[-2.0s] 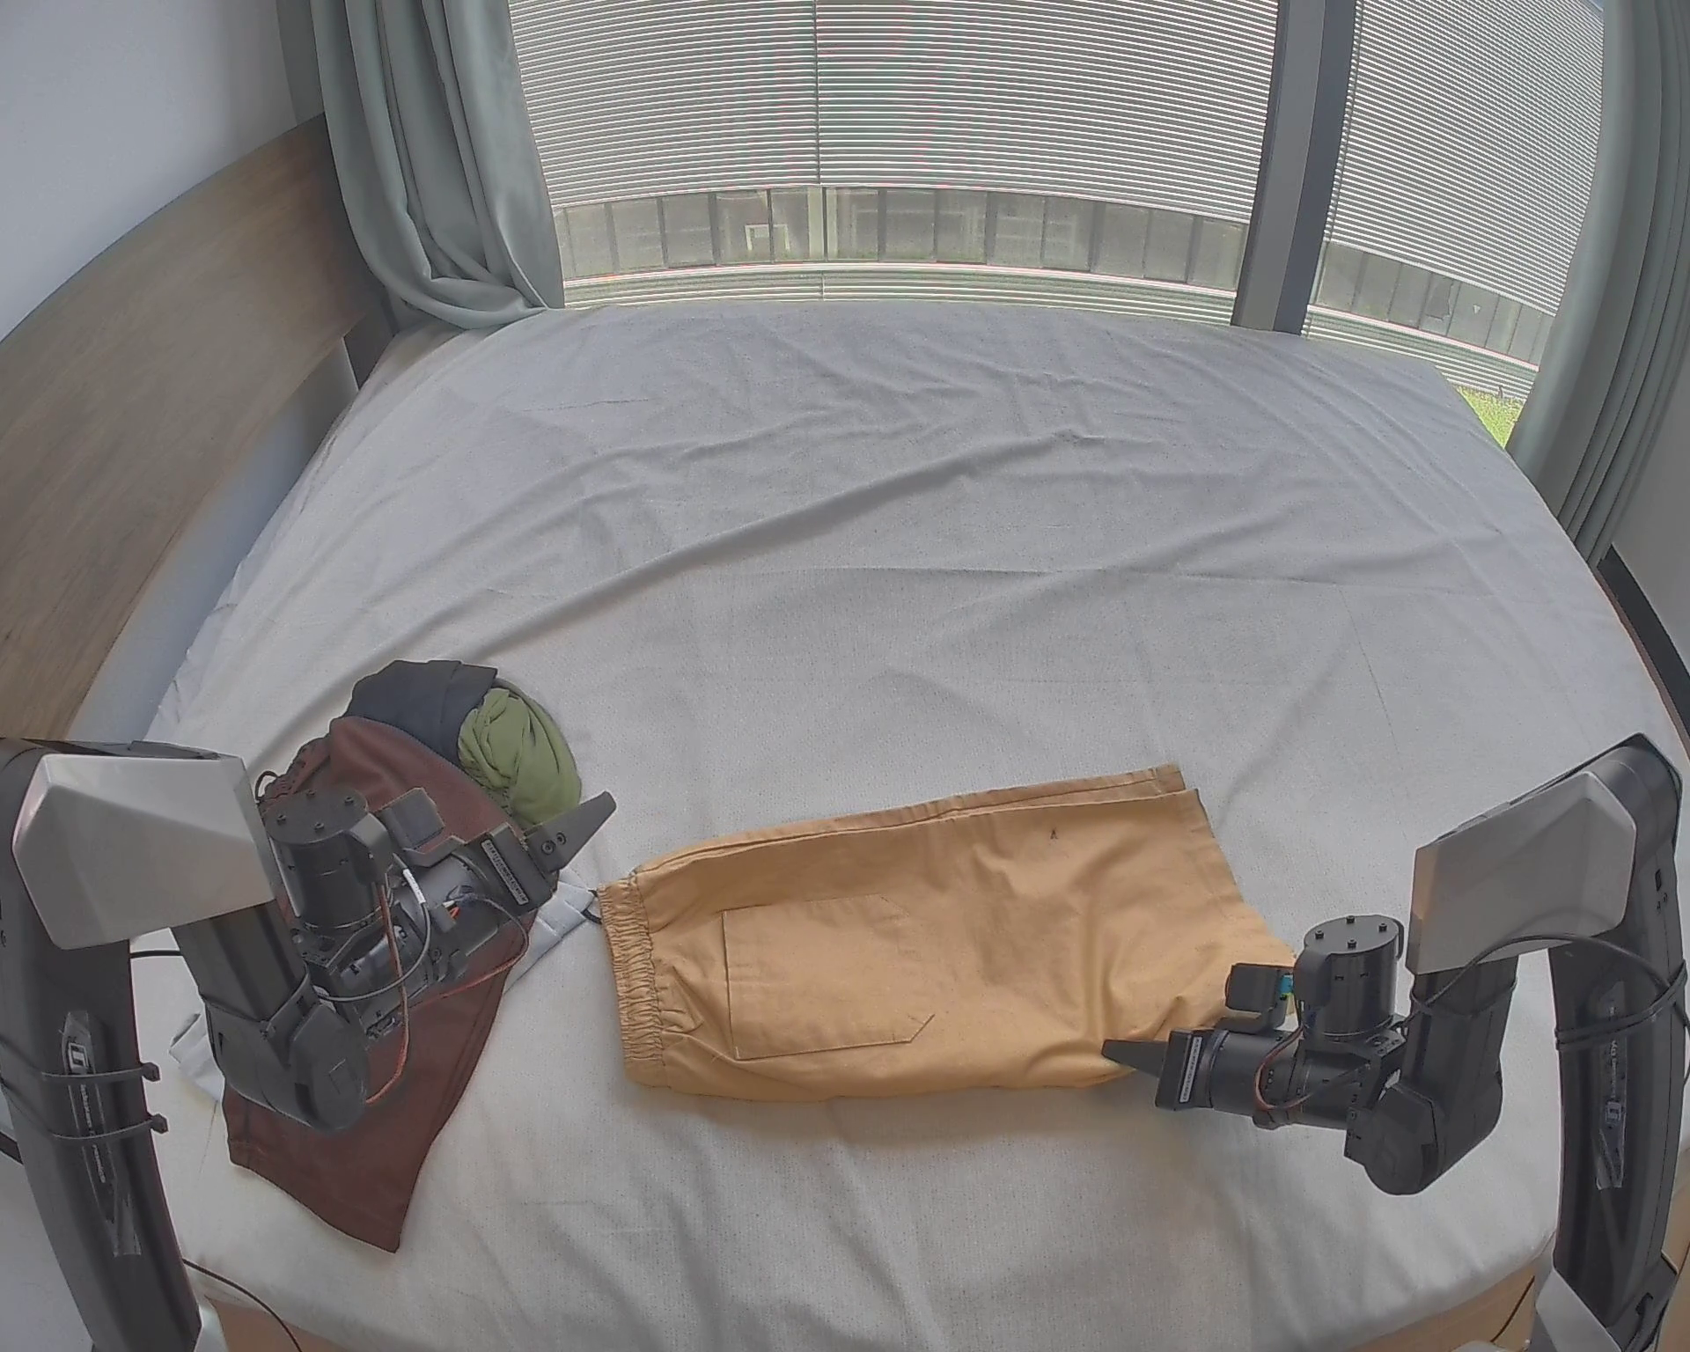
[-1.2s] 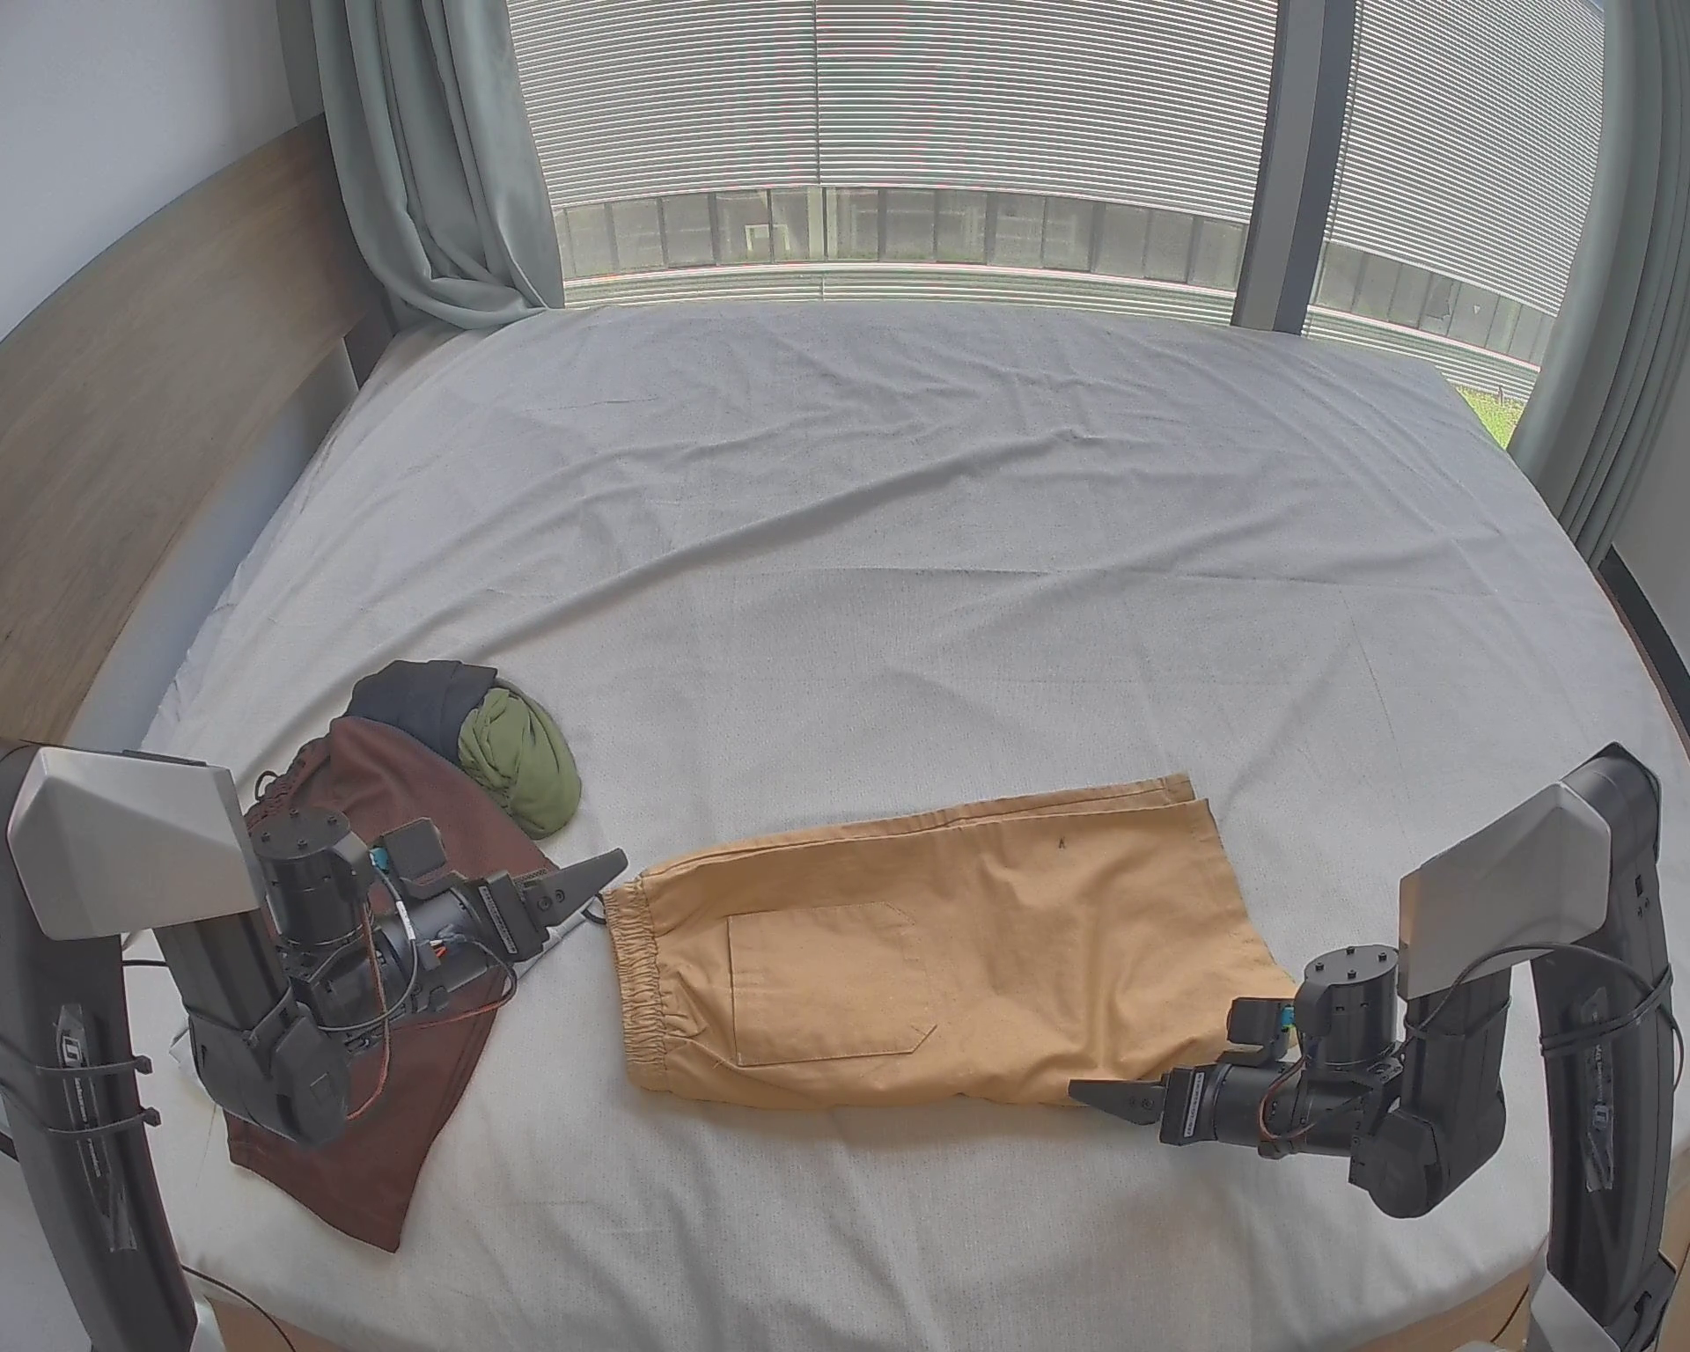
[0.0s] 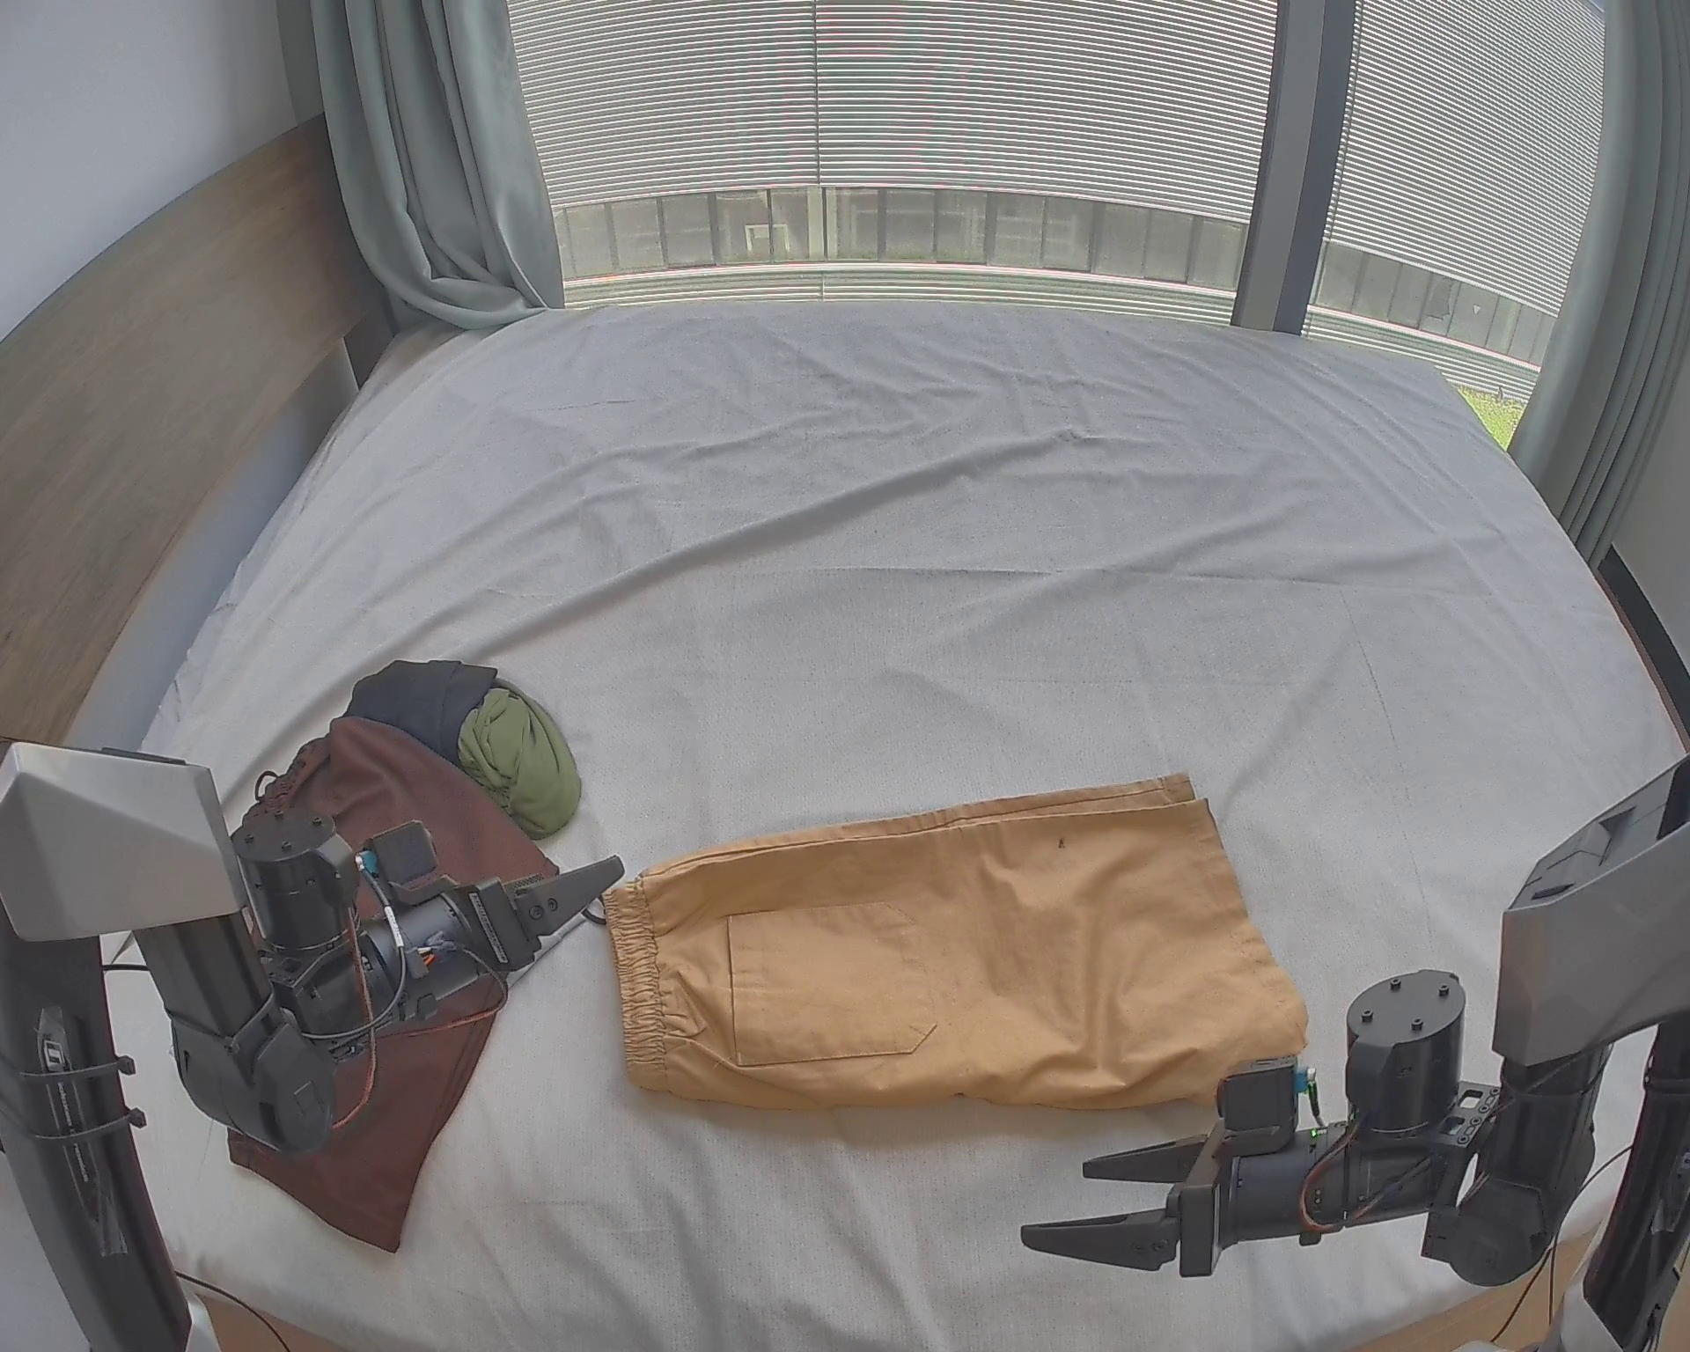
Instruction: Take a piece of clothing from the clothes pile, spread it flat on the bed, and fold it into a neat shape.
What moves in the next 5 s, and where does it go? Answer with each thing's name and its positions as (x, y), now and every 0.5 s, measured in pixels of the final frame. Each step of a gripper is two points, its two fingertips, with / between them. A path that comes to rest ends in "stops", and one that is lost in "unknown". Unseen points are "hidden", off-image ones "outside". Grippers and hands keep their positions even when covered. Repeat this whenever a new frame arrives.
tan shorts: (956, 953) (956, 953) (956, 953) (956, 953) (956, 953) (956, 953) (948, 953) (915, 956) (877, 966) stops
robot's left gripper: (542, 877)/(615, 865) (552, 895)/(625, 885) (575, 937)/(645, 920) (603, 985)/(674, 969) (639, 983)/(710, 968) (667, 971)/(735, 947) (683, 967)/(692, 963) (648, 947)/(656, 943) (576, 944)/(582, 939) (554, 938)/(559, 933) (612, 893)/(617, 887)
robot's right gripper: (1026, 1225)/(1086, 1159) (1095, 1069)/(1133, 1020) (1138, 988)/(1179, 961) (1139, 989)/(1182, 965) (1136, 996)/(1179, 972) (1136, 998)/(1179, 974) (1130, 1005)/(1175, 984) (1121, 1021)/(1168, 1007) stops

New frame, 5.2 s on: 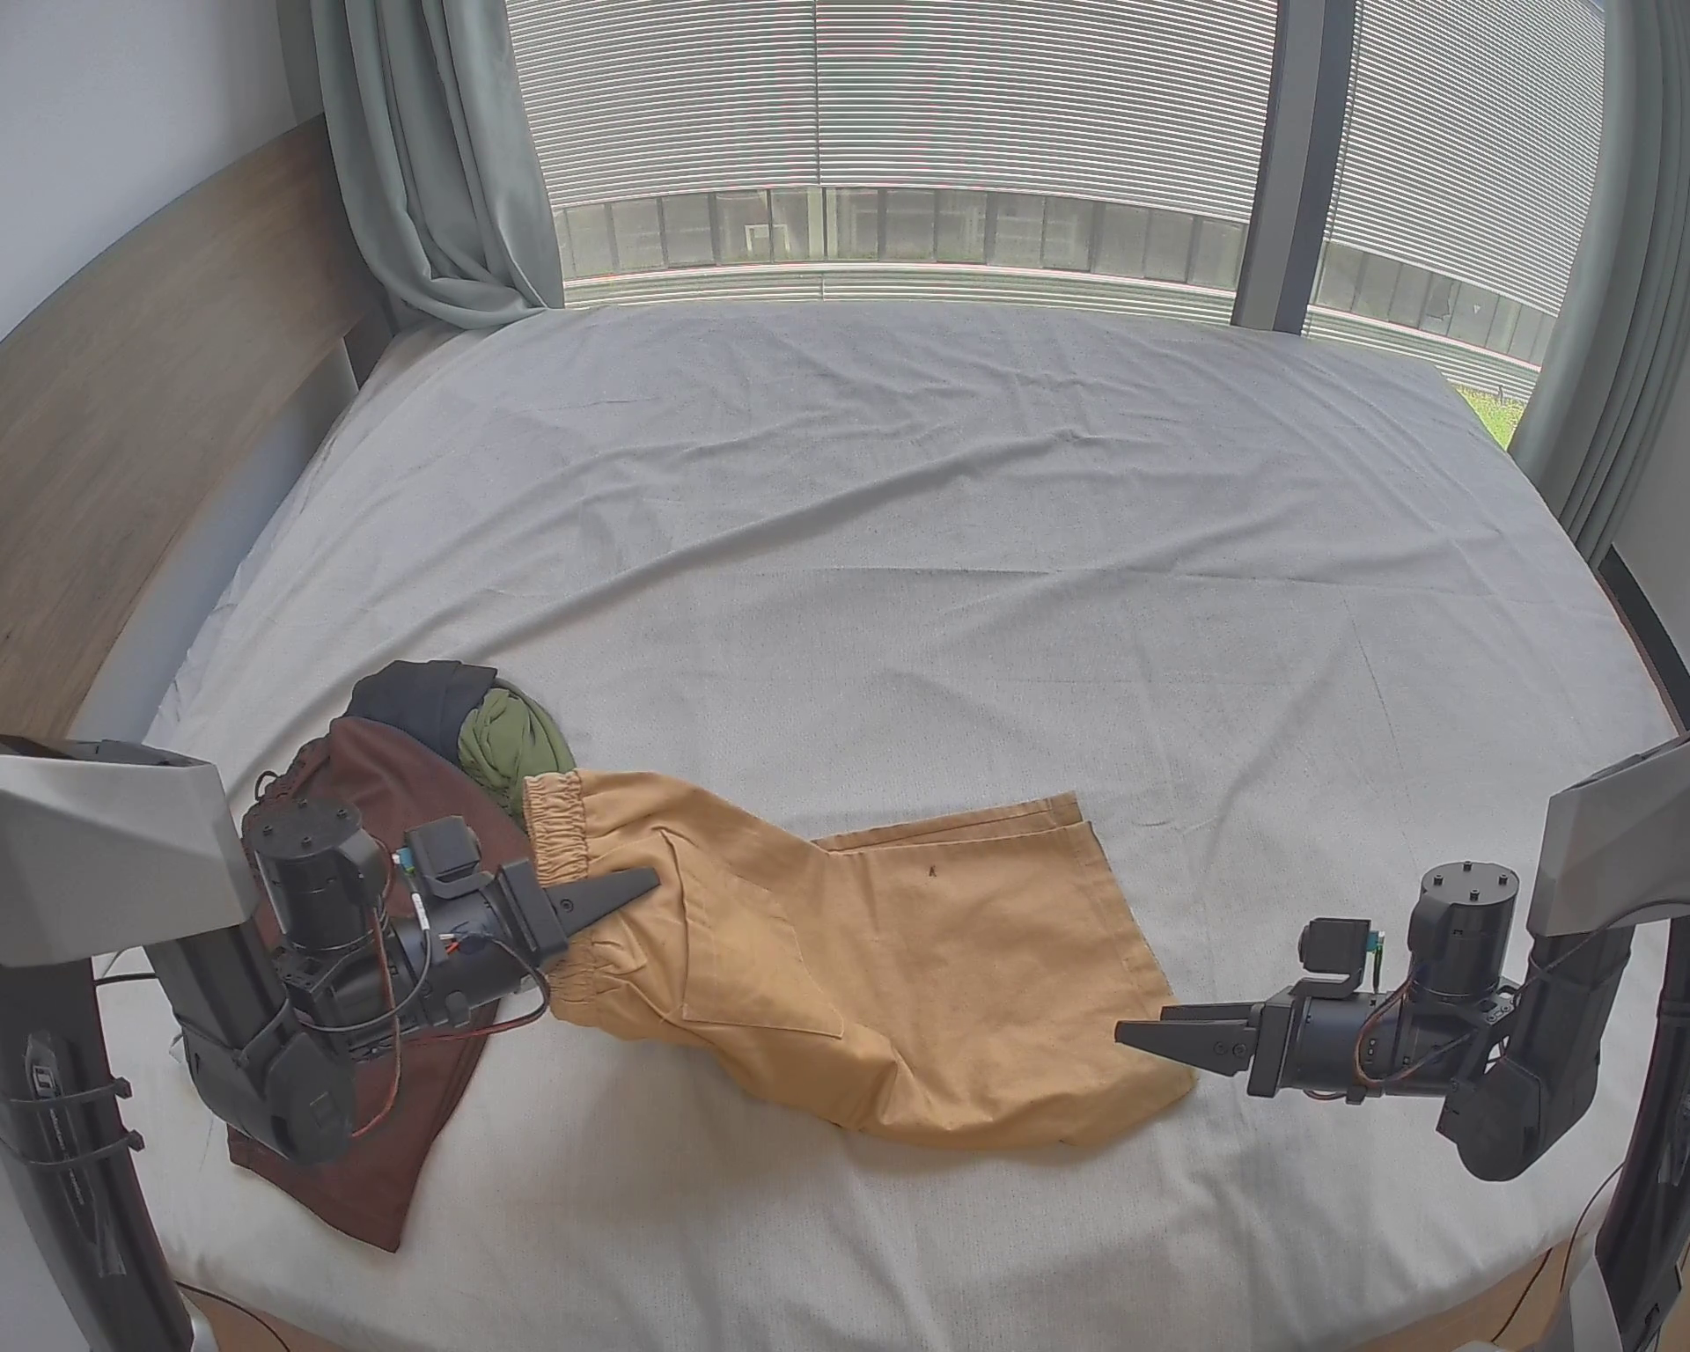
tan shorts: (874, 966) (906, 959) (922, 959) (946, 959) (969, 959) (988, 959) (998, 964) stops
robot's left gripper: (653, 878)/(659, 872) (732, 865)/(739, 860) (778, 873)/(786, 868) (823, 868)/(831, 864) (883, 863)/(892, 858) (942, 870)/(951, 865) (985, 884)/(995, 880) (994, 893)/(1011, 885) (955, 878)/(1027, 845) (891, 838)/(961, 802) (697, 813)/(752, 775)
robot's right gripper: (1122, 1023)/(1168, 1006) (1124, 1016)/(1169, 997) (1131, 1004)/(1175, 987) (1156, 970)/(1199, 955) (1172, 944)/(1214, 932) (1191, 913)/(1232, 904) (1197, 903)/(1238, 895) (1199, 900)/(1240, 892) (1199, 901)/(1240, 893) (1192, 915)/(1234, 906) (1181, 960)/(1227, 954)

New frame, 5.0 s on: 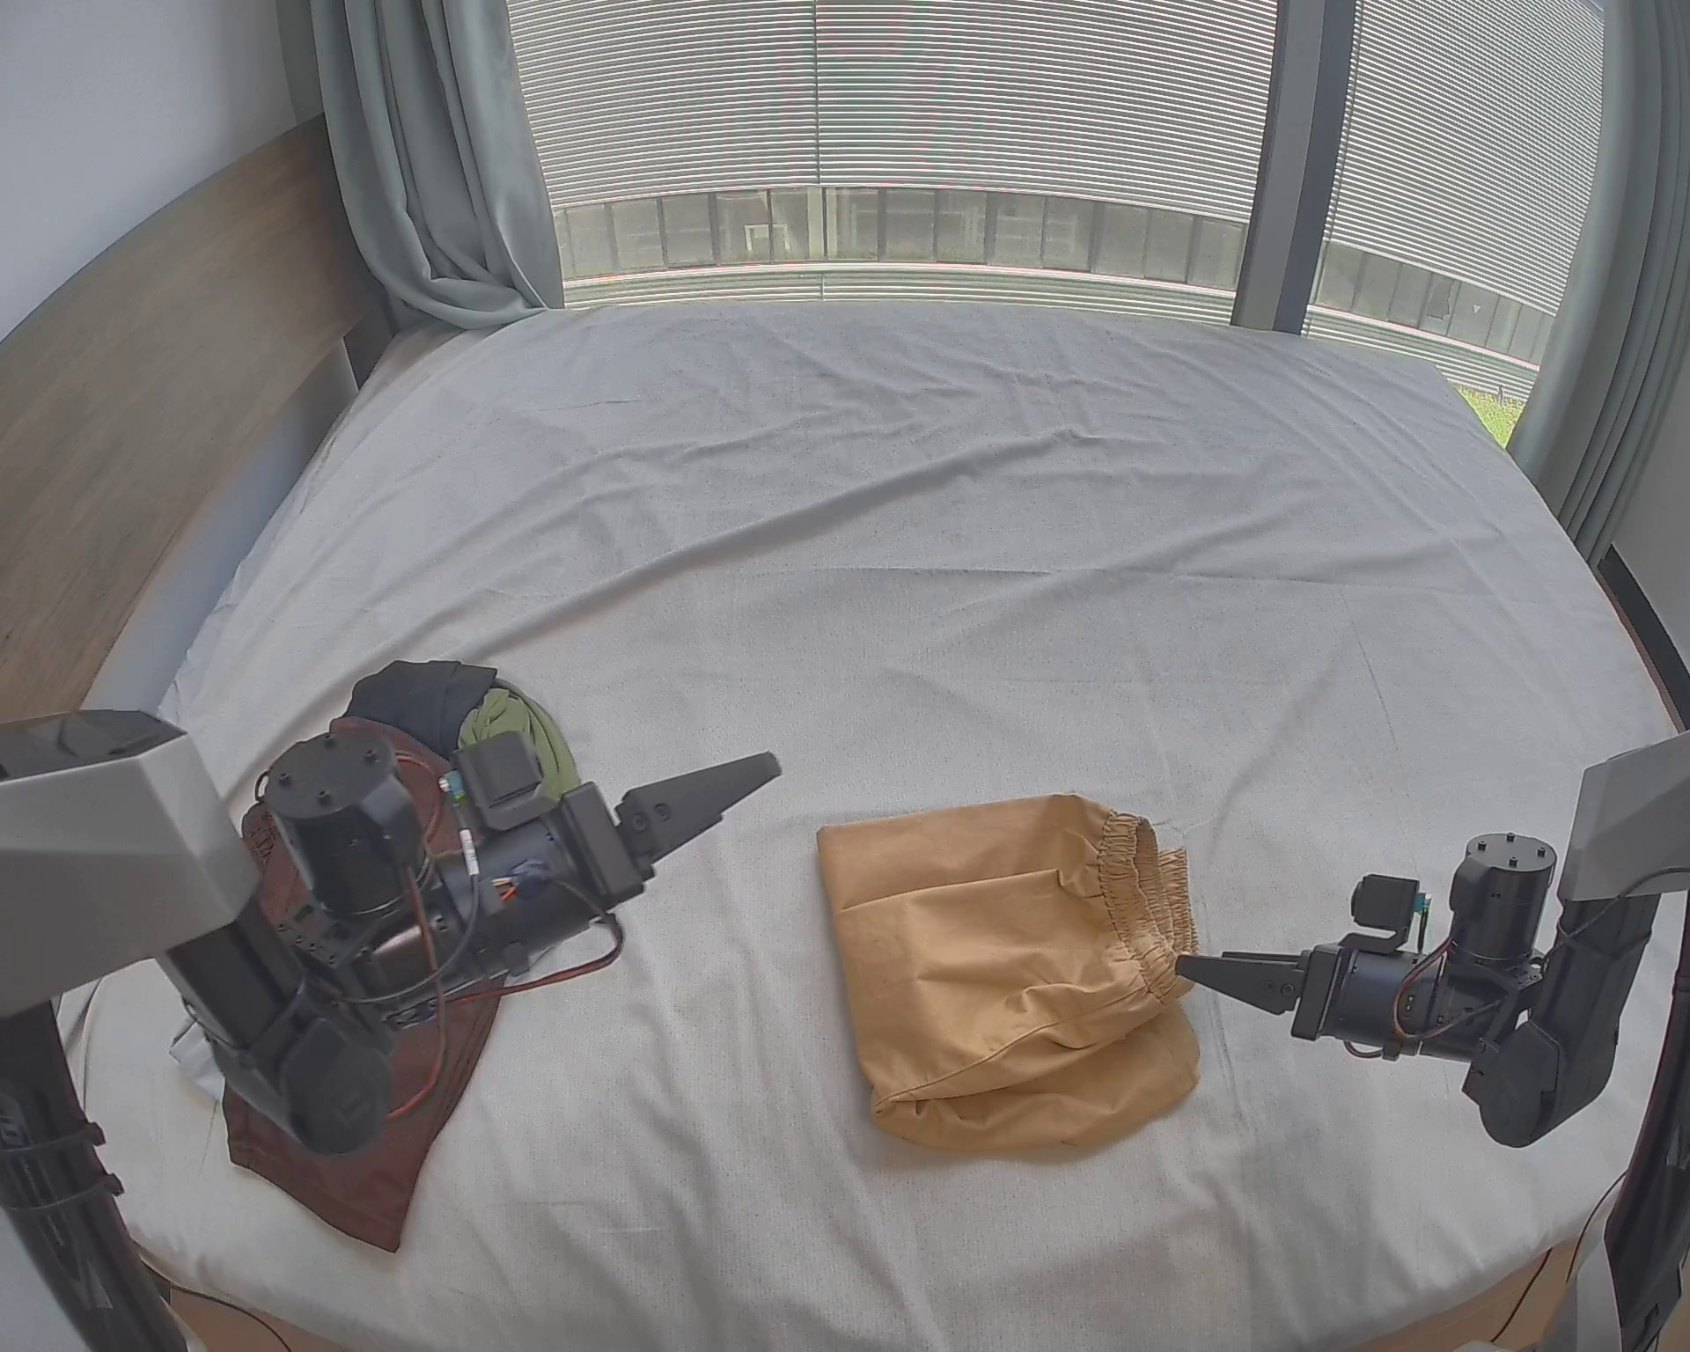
robot's left gripper: (697, 813)/(752, 775) (556, 840)/(601, 823) (551, 870)/(608, 873) (522, 862)/(577, 869) (519, 860)/(573, 867) (520, 860)/(574, 867) (523, 861)/(578, 868) (526, 864)/(581, 872) (528, 866)/(583, 875) stops
robot's right gripper: (1181, 960)/(1227, 954) (1170, 992)/(1219, 984) (1132, 995)/(1190, 988) (1105, 974)/(1149, 975) (1127, 1000)/(1136, 999) (1120, 1030)/(1134, 1029) (1123, 1024)/(1194, 1015) (1134, 1026)/(1205, 1020) (1125, 1050)/(1196, 1044) (1116, 1056)/(1186, 1052) (1074, 1057)/(1144, 1050)

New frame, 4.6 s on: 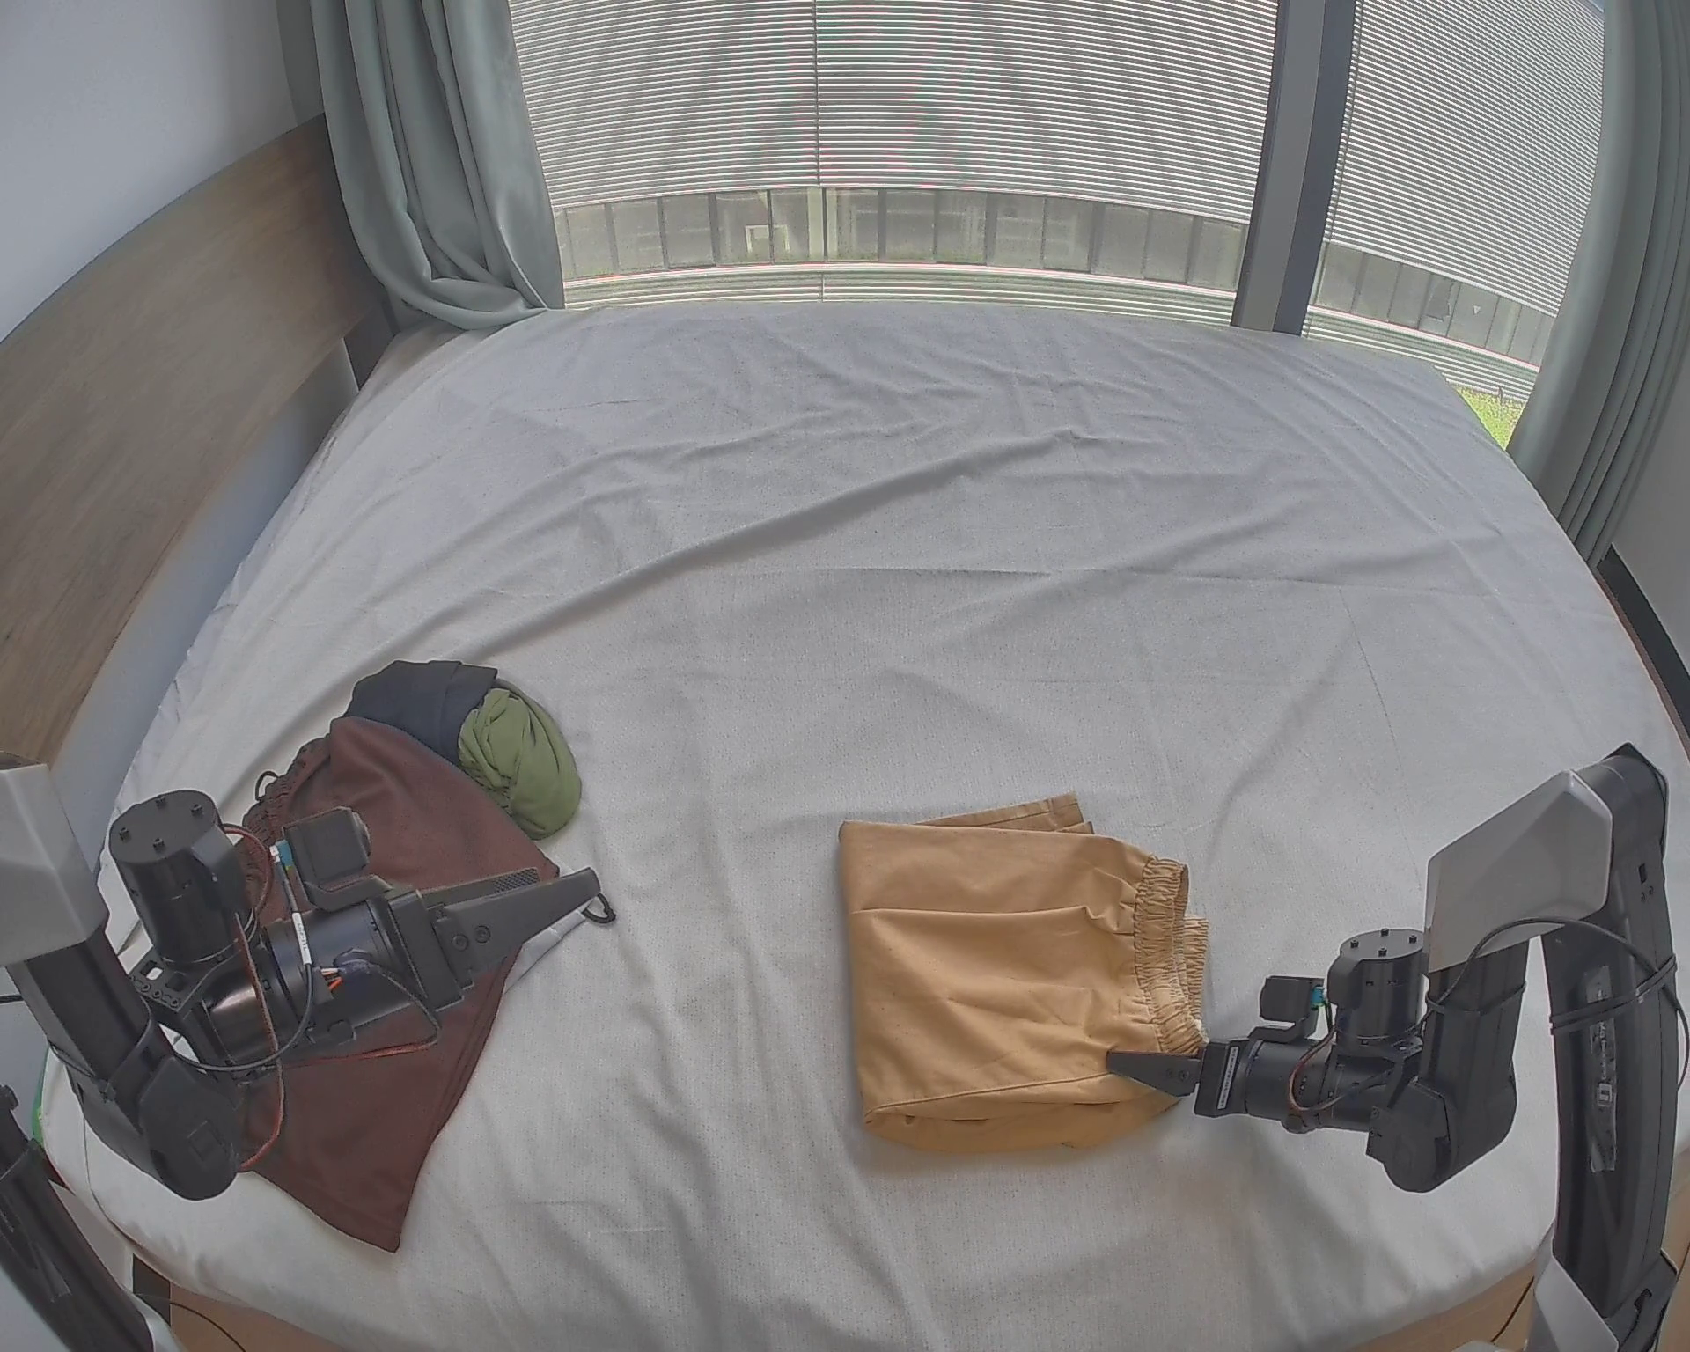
tan shorts: (1017, 980) (1017, 980) (1017, 980) (1015, 978) (1010, 952) (1011, 918) (1016, 884) (1010, 826) (981, 748) (940, 687) (951, 647)
robot's left gripper: (534, 873)/(589, 882) (534, 874)/(590, 883) (534, 874)/(590, 883) (534, 875)/(590, 884) (549, 887)/(607, 902) (534, 896)/(596, 932) (498, 889)/(560, 930) (483, 870)/(544, 913) stops
robot's right gripper: (1111, 1055)/(1181, 1051) (1070, 1056)/(1139, 1049) (1075, 1055)/(1119, 1051) (1089, 1044)/(1104, 1042) (1083, 953)/(1097, 952) (1072, 889)/(1084, 888) (1069, 835)/(1080, 833) (1059, 760)/(1069, 758) (1032, 671)/(1041, 673) (989, 617)/(998, 622) (999, 580)/(1008, 586)

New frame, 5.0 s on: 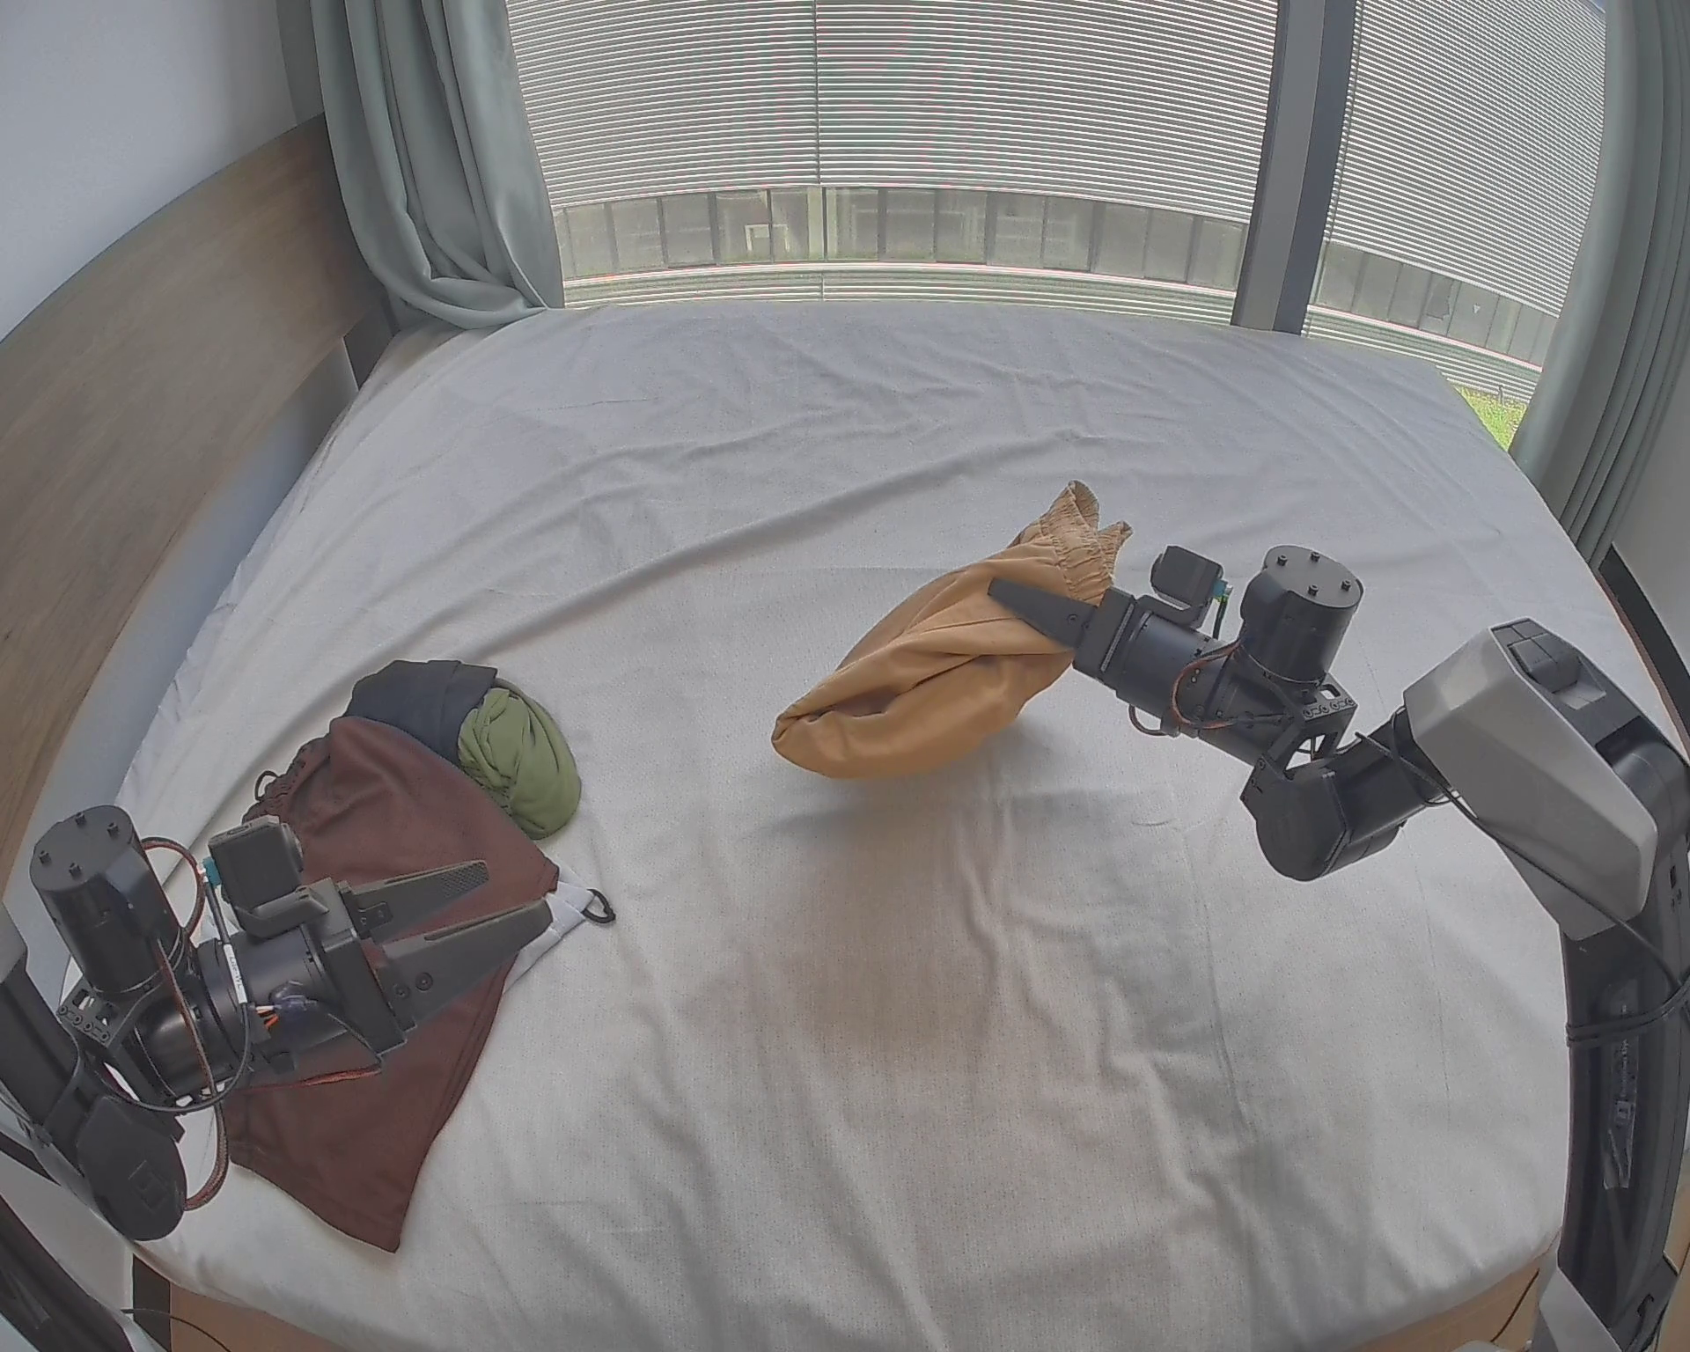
tan shorts: (951, 647) (953, 623) (961, 710) (967, 782) (969, 790) stops
robot's left gripper: (482, 867)/(540, 911) (484, 869)/(542, 913) (484, 870)/(542, 914) (486, 870)/(545, 914) (486, 864)/(544, 908) (487, 863)/(545, 907) (490, 855)/(549, 899) (497, 858)/(556, 904) (532, 877)/(594, 943) (585, 959)/(655, 1112) (549, 945)/(618, 1156)
robot's right gripper: (999, 580)/(1008, 586) (998, 574)/(1007, 580) (1002, 725)/(1011, 730) (1018, 805)/(1034, 812) (1009, 866)/(1063, 879) (961, 956)/(1022, 942) (964, 807)/(1019, 809) (1010, 804)/(1066, 817) (1052, 749)/(1110, 765) (1270, 752)/(1339, 720) (1429, 832)/(1504, 759)

